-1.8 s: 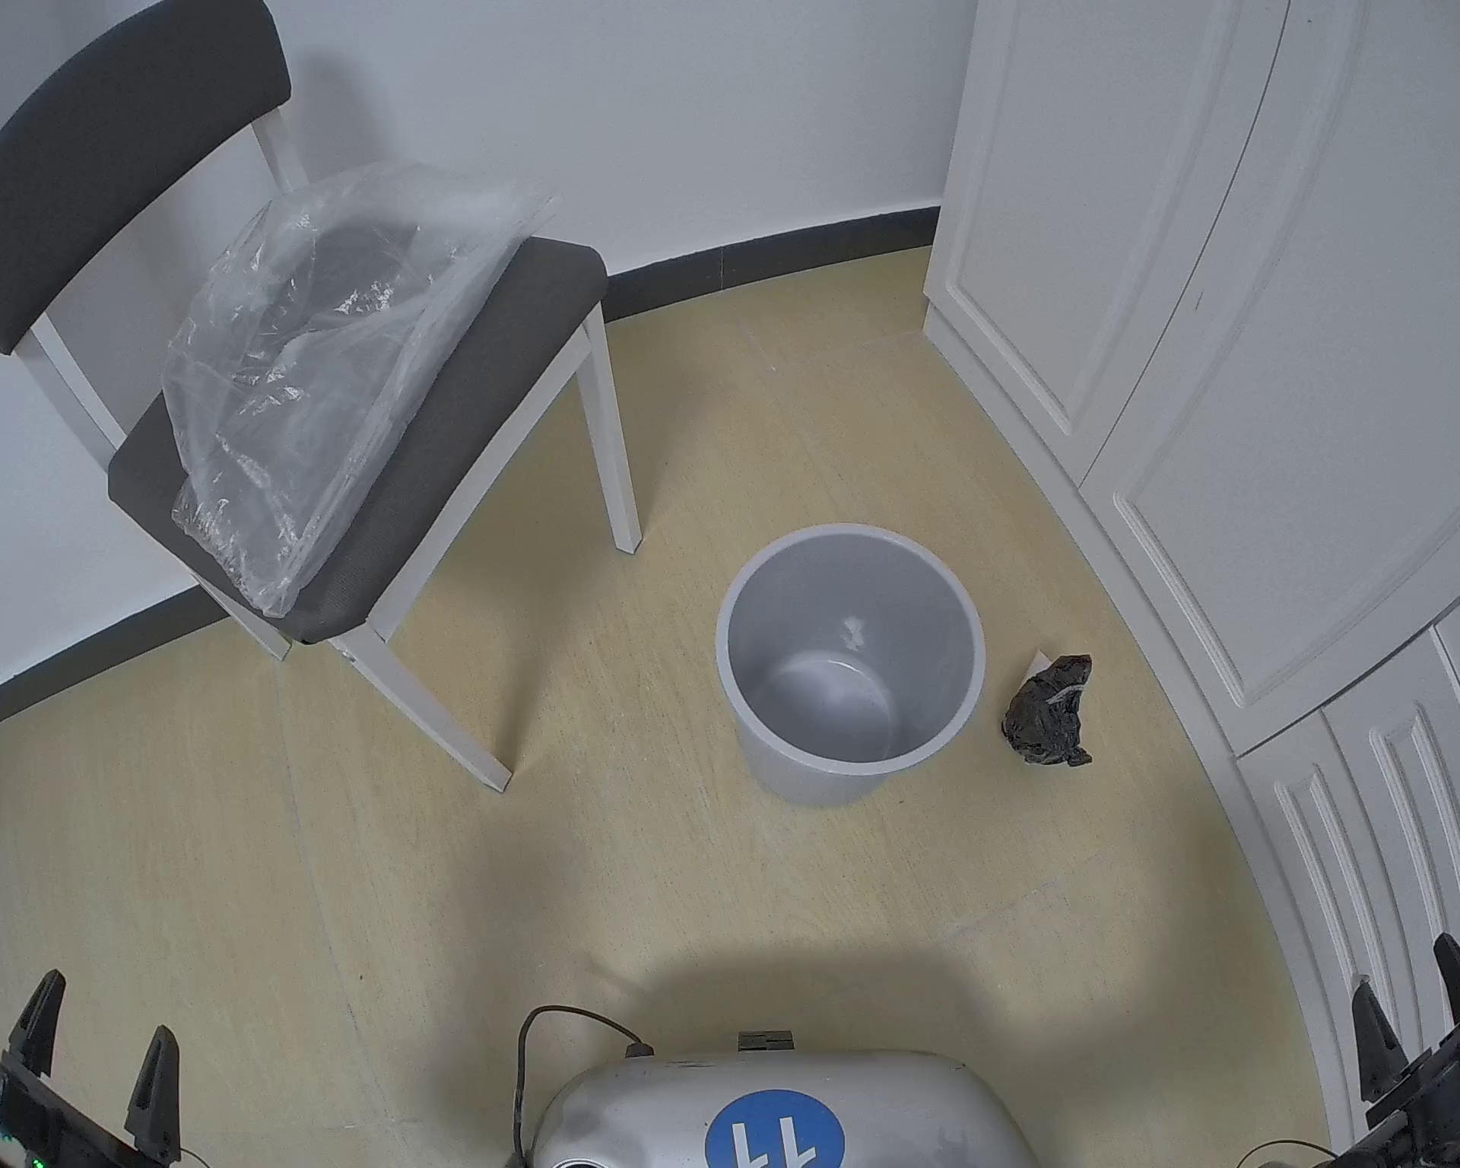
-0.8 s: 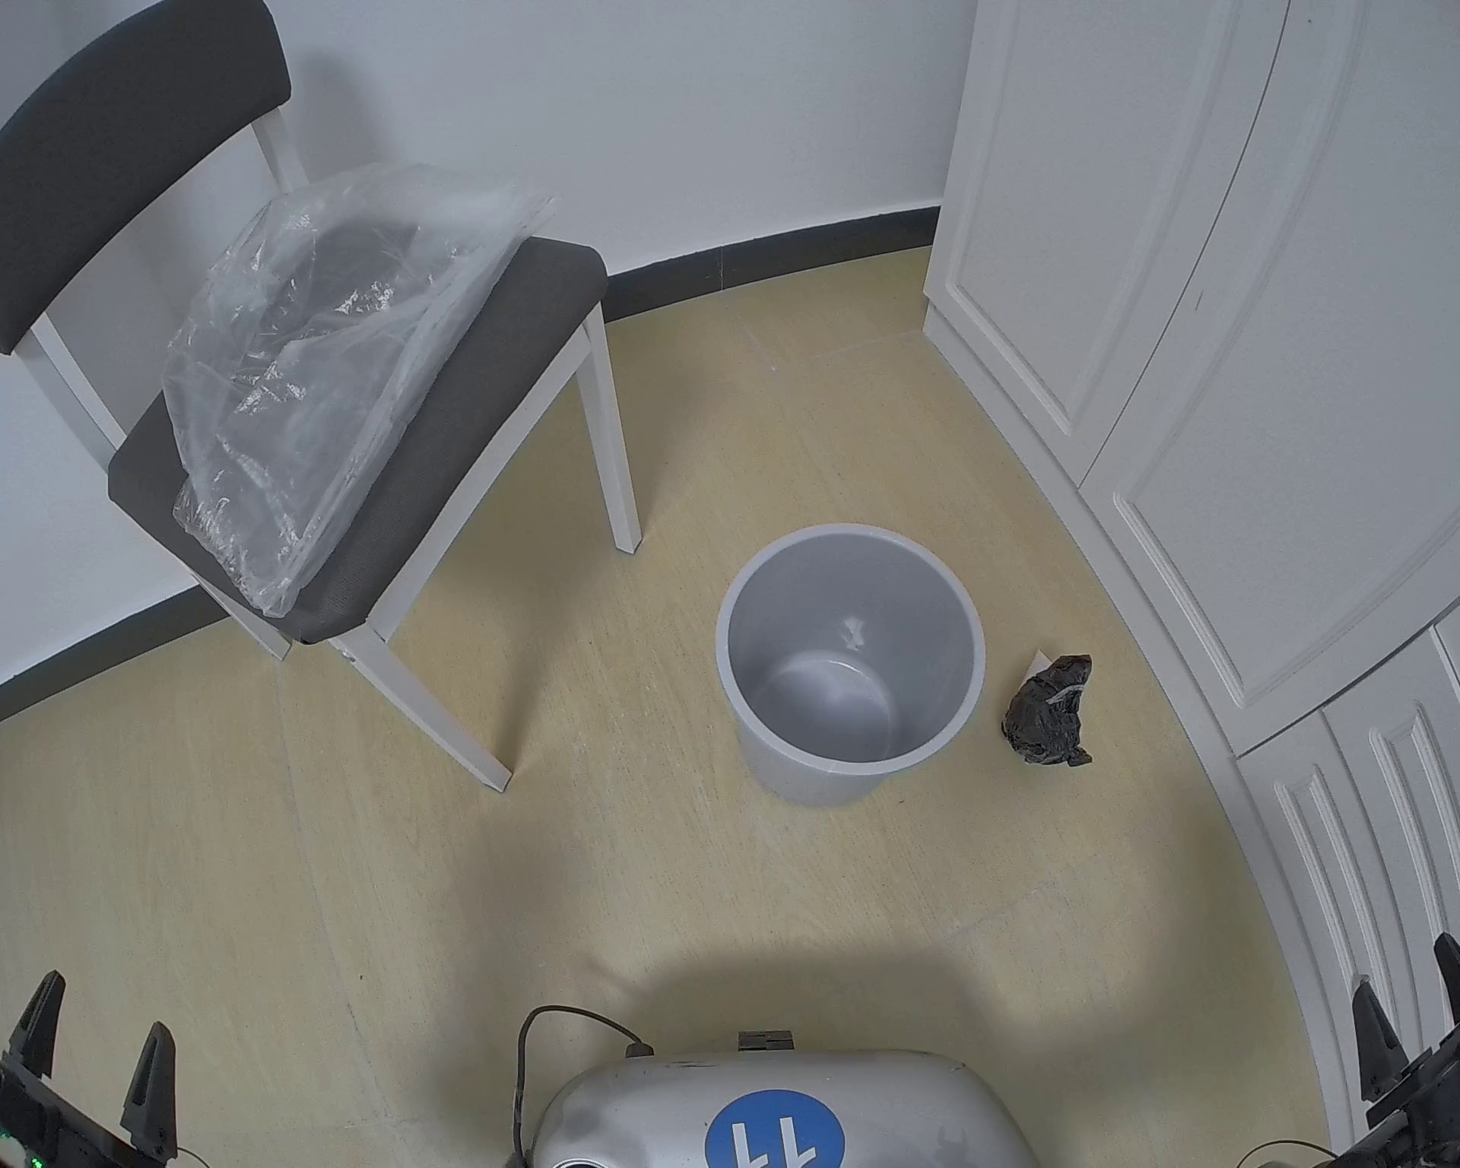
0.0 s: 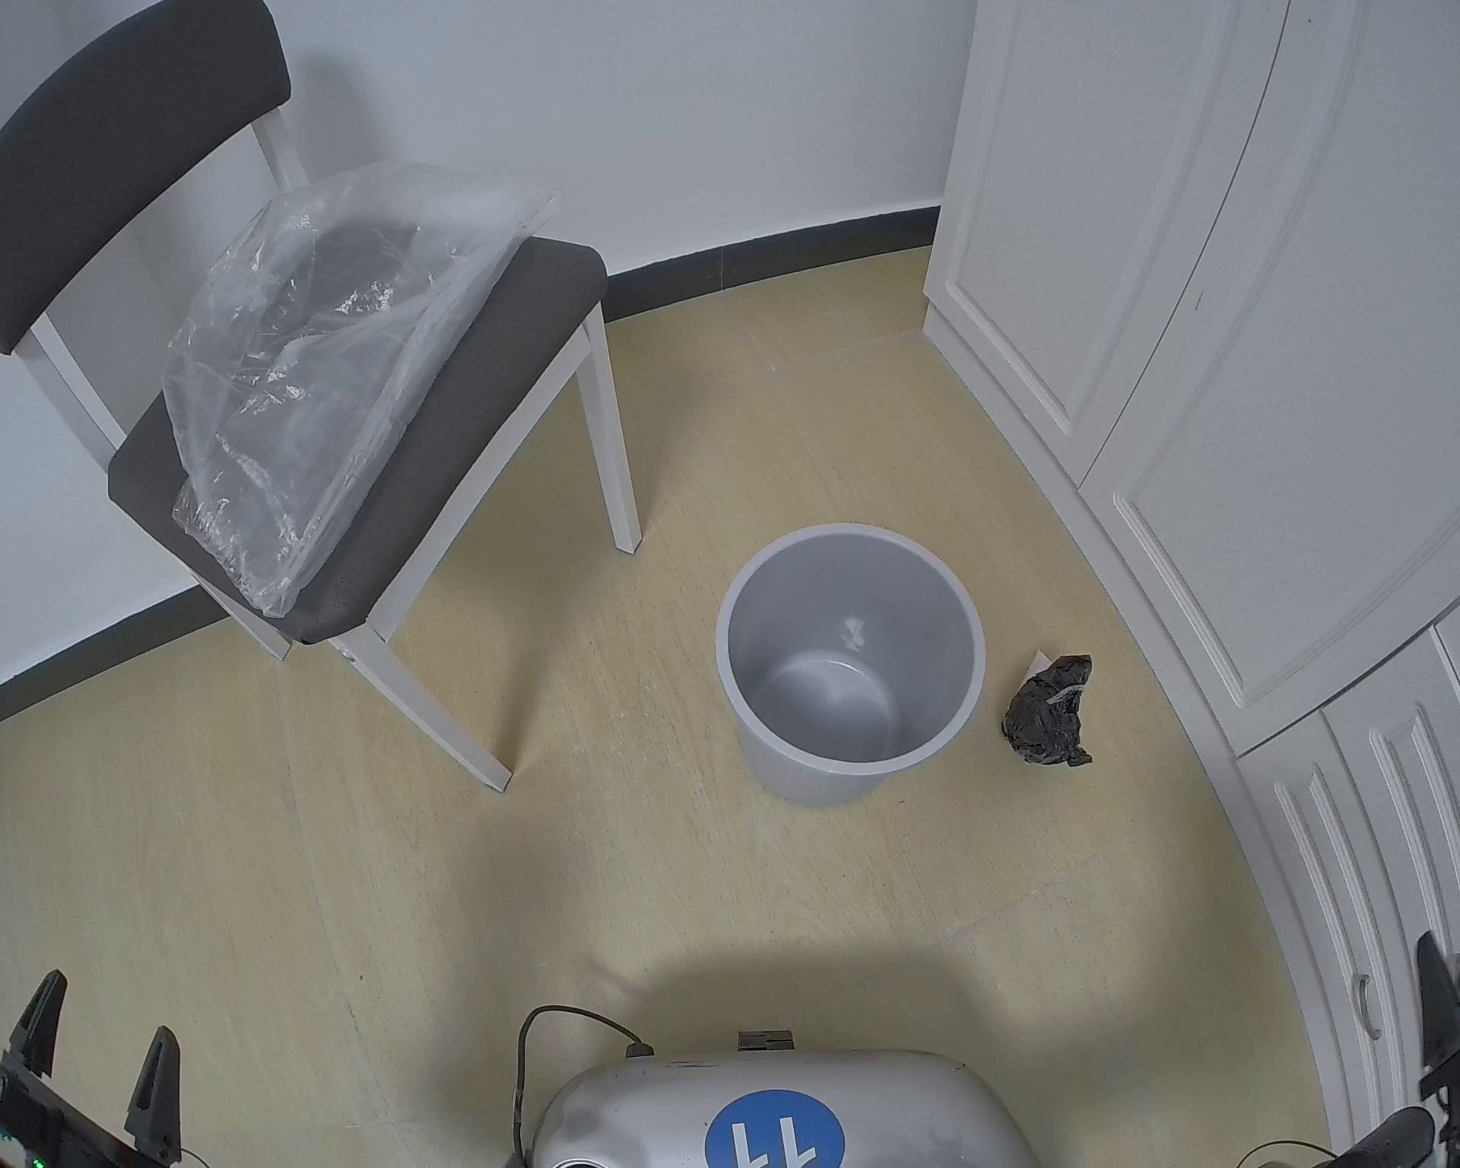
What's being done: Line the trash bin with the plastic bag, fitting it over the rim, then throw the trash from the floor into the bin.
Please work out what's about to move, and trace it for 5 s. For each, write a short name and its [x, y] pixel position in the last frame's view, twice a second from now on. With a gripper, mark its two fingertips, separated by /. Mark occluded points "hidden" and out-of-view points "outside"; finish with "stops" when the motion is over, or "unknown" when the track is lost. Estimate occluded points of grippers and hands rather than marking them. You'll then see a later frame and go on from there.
clear plastic bag: [331, 360] [331, 360] [331, 360] [331, 360] [331, 360] [330, 358] [319, 341] [305, 322] stops
robot's left gripper: [65, 979]/[168, 1031] outside/[71, 973] outside/[65, 723] [83, 588]/[193, 632] [167, 550]/[291, 604] [186, 529]/[306, 598] [132, 510]/[242, 558] [59, 489]/[157, 519] [66, 438]/[165, 460] [156, 464]/[265, 496] [166, 456]/[273, 486]
robot's right gripper: [1424, 939]/outside outside outside [1380, 500]/[1452, 541] [1265, 581]/[1350, 613] [1239, 601]/[1331, 616] [1241, 599]/[1332, 614] [1251, 590]/[1341, 606] [1255, 588]/[1345, 604] [1252, 593]/[1343, 606] [1272, 564]/[1360, 582]

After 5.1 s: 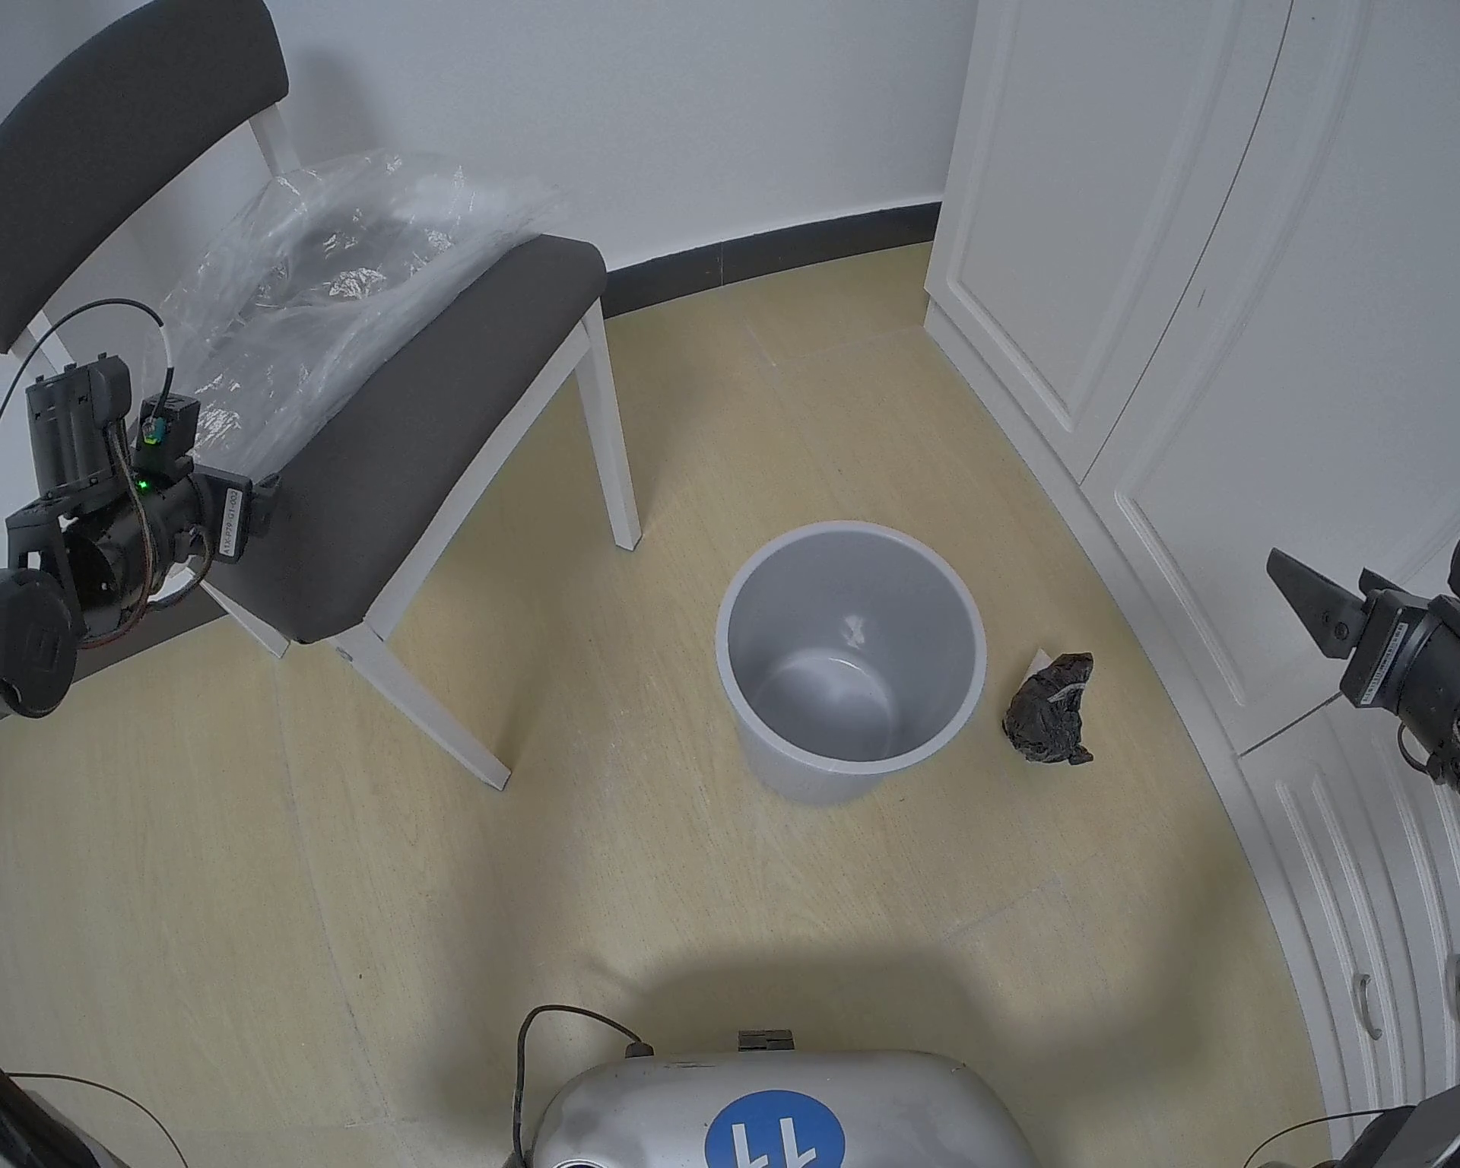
robot's left gripper: [166, 458]/[273, 485] [147, 424]/[255, 437] [151, 432]/[259, 448] [141, 455]/[247, 479] [142, 426]/[249, 450] [169, 400]/[278, 421] [190, 398]/[299, 420] [161, 422]/[268, 444] [156, 443]/[265, 467] [154, 450]/[261, 475] [114, 403]/[216, 420]
robot's right gripper: [1278, 558]/[1364, 577] [1309, 528]/[1388, 553] stops

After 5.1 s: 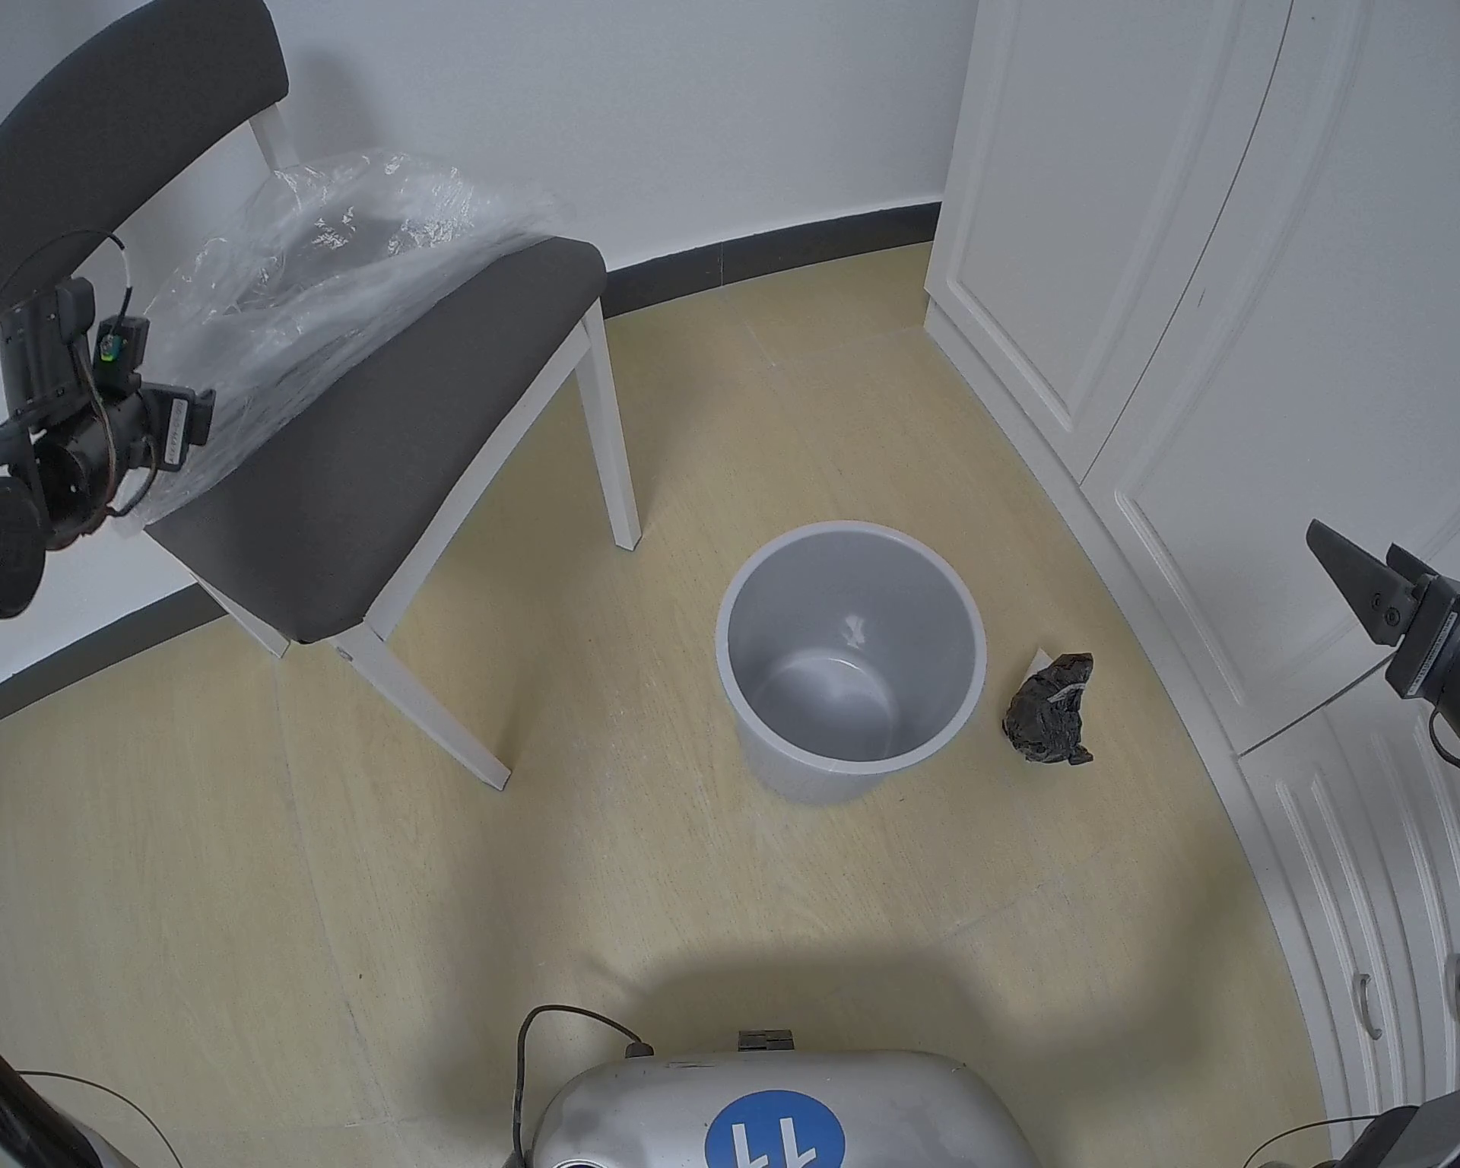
clear plastic bag: [303, 313] [297, 308] [301, 308] [301, 308] [301, 308] [301, 308] [300, 307] [299, 306] [301, 313] [331, 340] [411, 344]
robot's left gripper: [104, 386]/[205, 401] [97, 417]/[198, 425] [112, 457]/[213, 471] [115, 447]/[215, 459] [120, 416]/[220, 422] [127, 425]/[226, 432] [124, 402]/[224, 404] [177, 404]/[183, 404] [194, 377]/[200, 376] [288, 280]/[294, 277] [418, 165]/[427, 162]
robot's right gripper: [1317, 530]/[1392, 552] [1320, 530]/[1393, 552] [1321, 531]/[1393, 552] [1326, 527]/[1398, 549] [1332, 523]/[1402, 545] [1332, 523]/[1402, 546] [1332, 523]/[1402, 546] [1326, 536]/[1399, 553] [1293, 562]/[1374, 569] [1131, 535]/[1237, 560] [957, 664]/[1071, 685]

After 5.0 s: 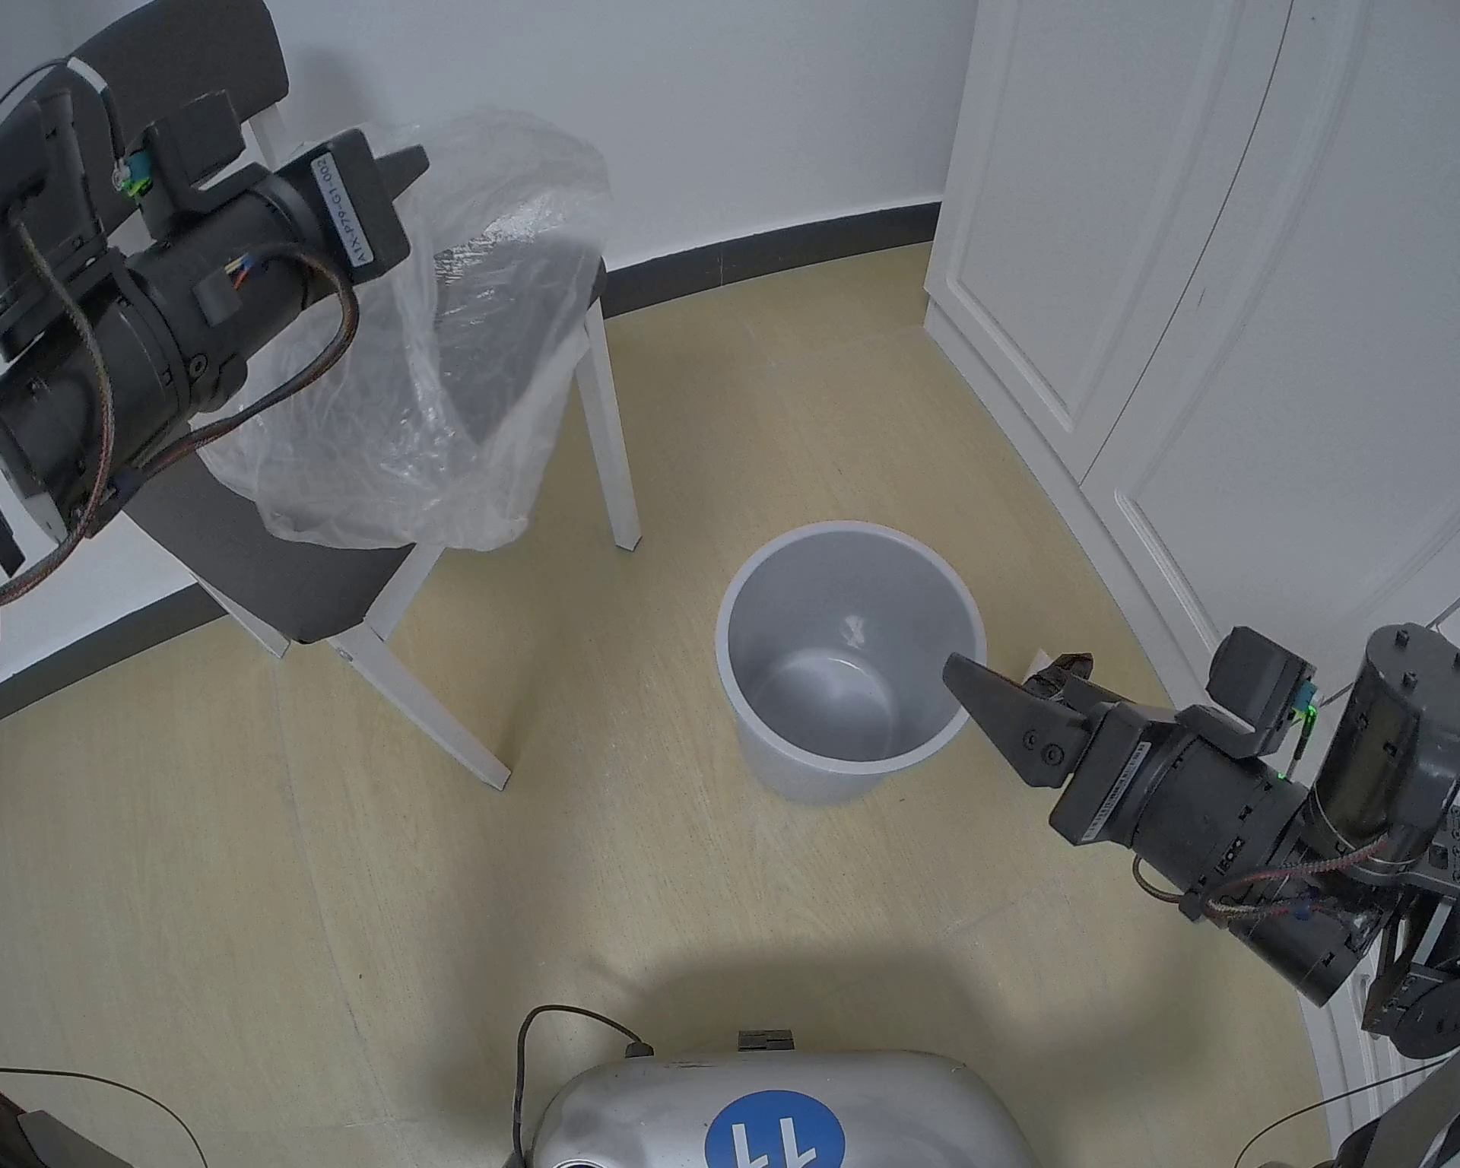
clear plastic bag: [411, 344] [479, 338] [464, 368] [474, 362] [547, 333] [657, 294] [696, 270] [688, 256] [618, 282] [579, 346] [591, 365]
robot's left gripper: [418, 165]/[427, 162] [419, 115]/[428, 110] [347, 136]/[356, 130] [358, 139]/[367, 134] outside outside outside outside outside outside outside
robot's right gripper: [957, 664]/[1071, 685] [1008, 622]/[1117, 645] [1042, 605]/[1146, 626] [986, 597]/[1090, 640] [810, 612]/[921, 670] [770, 625]/[887, 683] [848, 555]/[948, 627] [926, 487]/[1006, 569] [919, 501]/[1001, 579] [844, 576]/[938, 641] [792, 622]/[893, 677]

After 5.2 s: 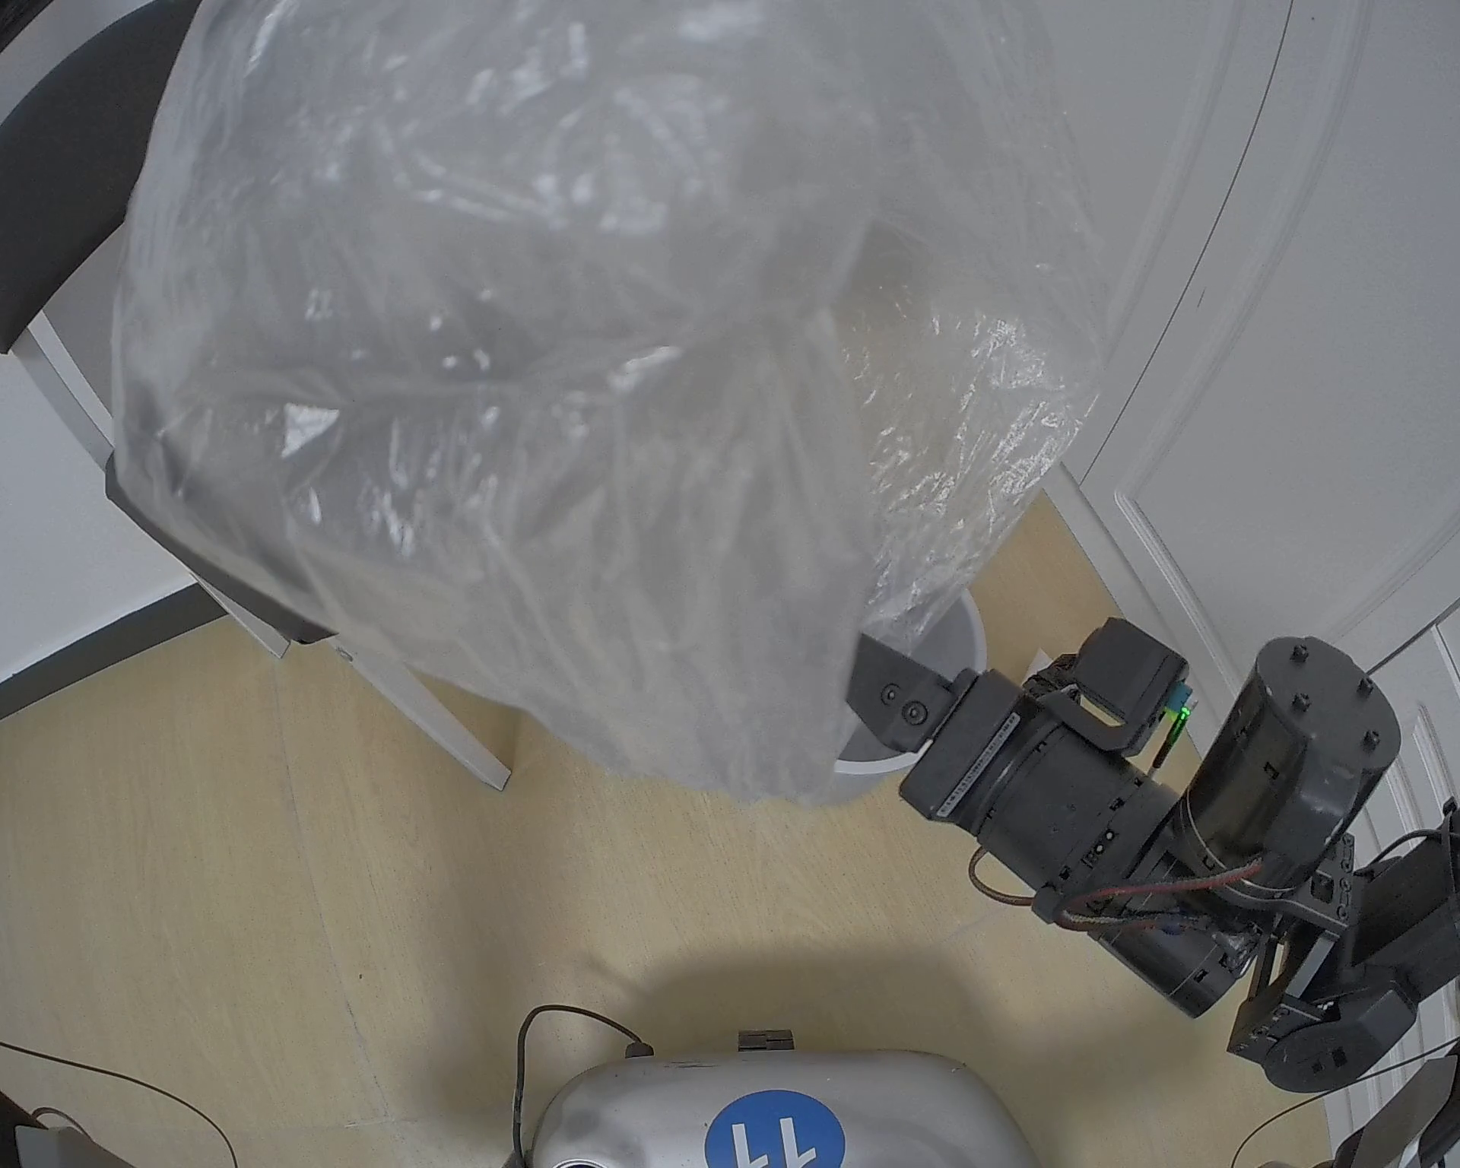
clear plastic bag: [609, 360] [691, 308] [735, 342] [855, 552] [917, 652] [912, 630] [895, 621] [873, 630] [856, 651] [845, 635] [838, 623]
robot's left gripper: outside outside outside [544, 389]/[555, 389] [583, 682]/[593, 685] [636, 698]/[645, 698] [656, 707]/[664, 707] [662, 696]/[669, 696] [655, 697]/[662, 696] [608, 642]/[615, 640] [597, 707]/[647, 704]
robot's right gripper: [796, 616]/[895, 672] [839, 614]/[892, 647] [945, 571]/[950, 574] [1113, 692]/[1119, 691] [1189, 650]/[1194, 648] [1154, 581]/[1159, 580] [1111, 561]/[1116, 562] [1035, 602]/[1039, 602] [996, 645]/[1001, 646] [1011, 616]/[1016, 618] [1013, 604]/[1018, 607]

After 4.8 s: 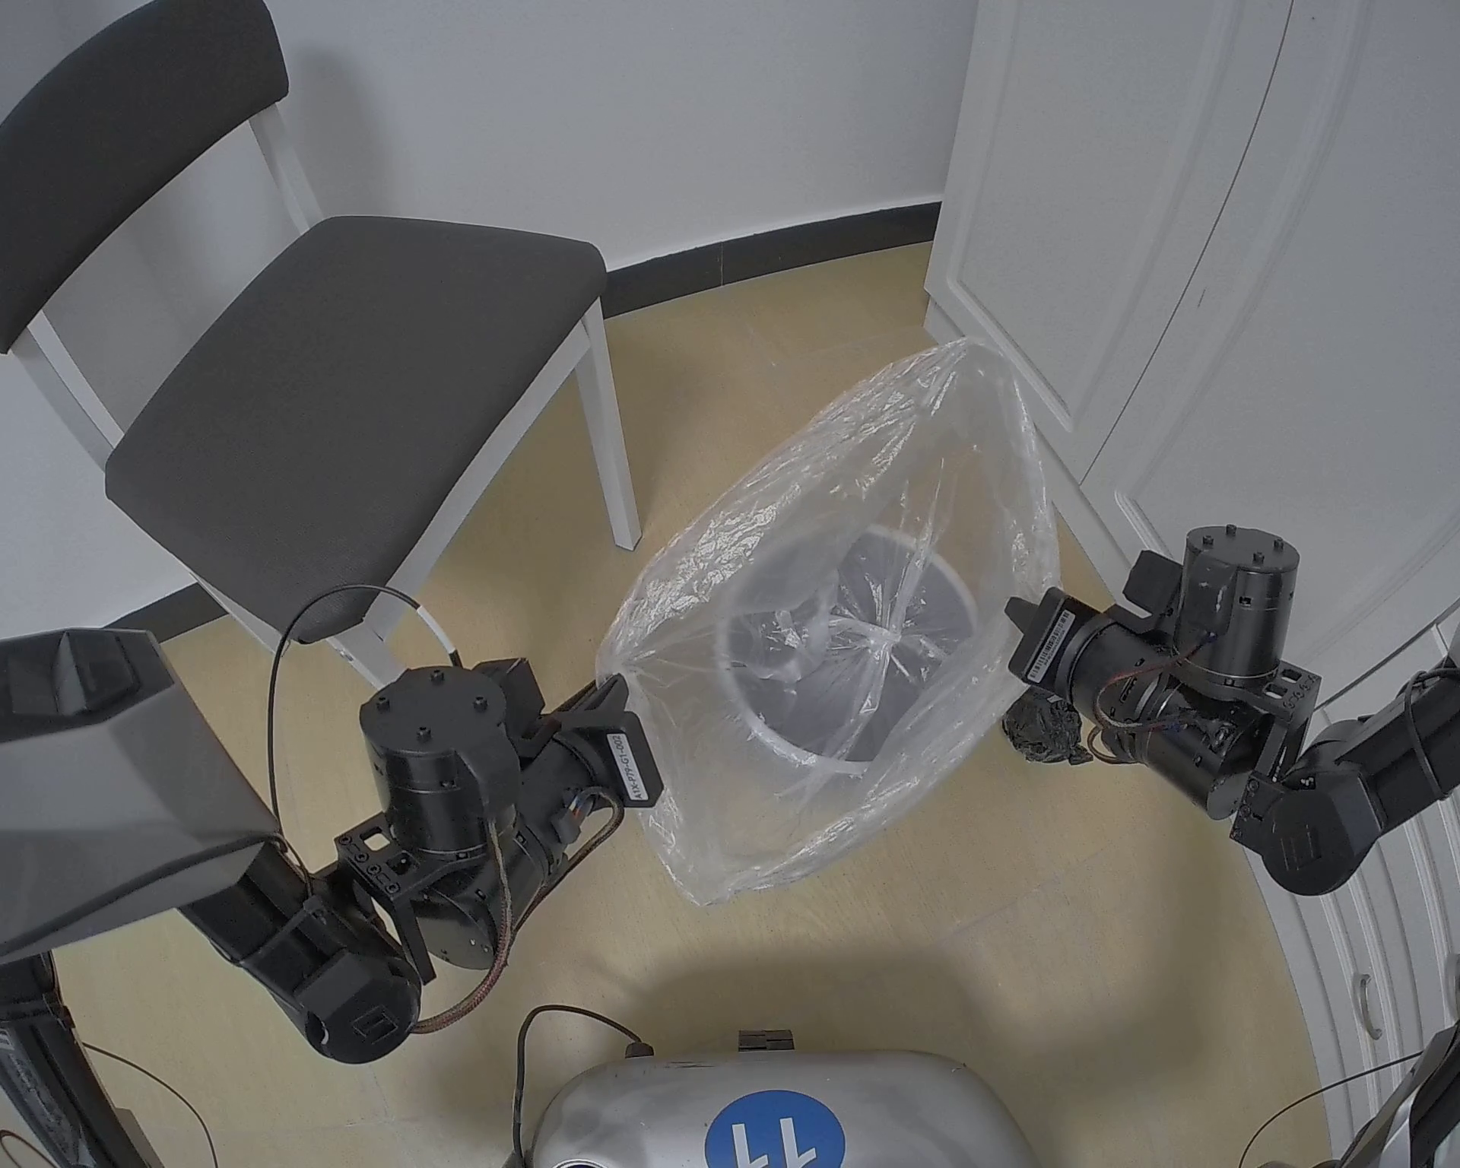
clear plastic bag: [839, 623] [835, 623] [830, 616] [835, 600] [846, 585] [863, 593] [894, 597] [932, 607] [922, 590] [887, 572] [855, 588]
robot's left gripper: [613, 690]/[621, 689] [568, 730]/[698, 726] [572, 736]/[693, 732] [625, 721]/[632, 721] [624, 653]/[631, 652] [649, 635]/[656, 634] [751, 591]/[759, 590] [847, 577]/[853, 576] [788, 538]/[794, 536] [696, 526]/[702, 524] [670, 548]/[676, 545]
robot's right gripper: [1013, 606]/[1018, 608] [1010, 604]/[1015, 607] [1014, 600]/[1019, 602] [1020, 603]/[1025, 605] [1044, 603]/[1049, 605] [1024, 648]/[1029, 650] [1005, 643]/[1010, 645] [1031, 640]/[1036, 641] [1028, 639]/[1033, 640] [1007, 645]/[1012, 646] [946, 704]/[951, 705]

